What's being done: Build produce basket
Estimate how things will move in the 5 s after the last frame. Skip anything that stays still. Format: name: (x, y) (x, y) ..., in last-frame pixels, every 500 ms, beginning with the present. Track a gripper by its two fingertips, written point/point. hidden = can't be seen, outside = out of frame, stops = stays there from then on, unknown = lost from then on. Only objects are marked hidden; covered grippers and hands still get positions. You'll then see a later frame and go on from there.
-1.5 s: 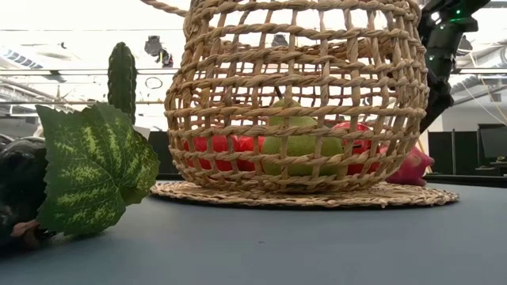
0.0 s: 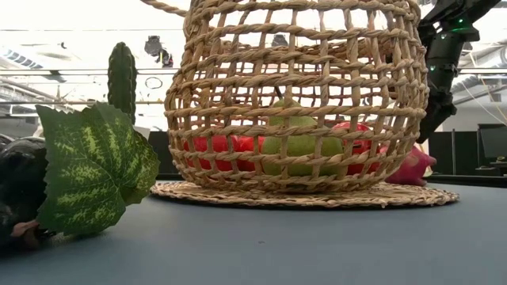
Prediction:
pink dragon fruit: (403, 165) (404, 165) (405, 165) (407, 163) (409, 161) (391, 121) (374, 72) (354, 36) (337, 6) hidden hidden
robot's right gripper: (413, 139)/(420, 141) (413, 138)/(418, 140) (411, 138)/(418, 141) (413, 138)/(416, 140) (413, 133)/(413, 133) (394, 94)/(394, 94) (373, 39)/(373, 39) outside outside outside outside

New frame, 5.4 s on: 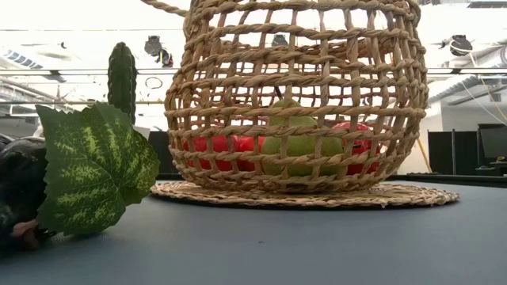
pink dragon fruit: hidden hidden hidden hidden hidden hidden (283, 31) (275, 60) (263, 77) (242, 115) (238, 124)
robot's right gripper: outside outside outside outside outside outside outside (279, 29)/(279, 29) (277, 34)/(275, 36) (273, 27)/(268, 35) outside

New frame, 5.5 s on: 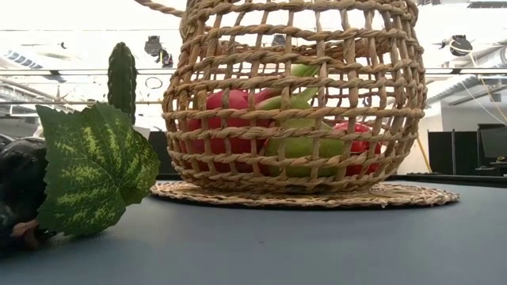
robot's left gripper: outside outside outside outside outside outside outside outside/(3, 165) outside/(2, 198) outside outside

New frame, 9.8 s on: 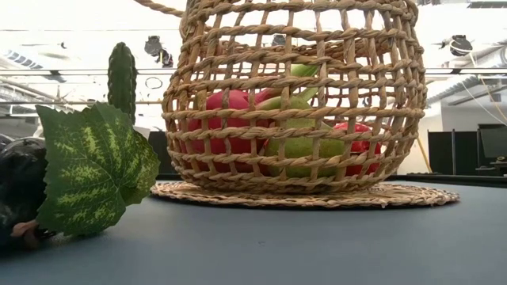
dark green lime: hidden hidden hidden hidden hidden hidden hidden (313, 27) (315, 31) (319, 40) (324, 59)
robot's left gripper: outside outside outside outside outside outside outside (306, 38)/(327, 23) (310, 43)/(330, 29) (316, 54)/(334, 44) (318, 79)/(333, 76)

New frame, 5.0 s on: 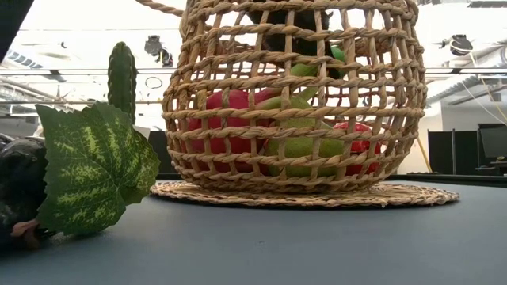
dark green lime: (324, 59) (321, 108) hidden hidden hidden hidden hidden hidden hidden hidden hidden
robot's left gripper: (318, 79)/(333, 76) (312, 81)/(334, 77) (321, 29)/(347, 10) outside outside outside outside outside outside stops

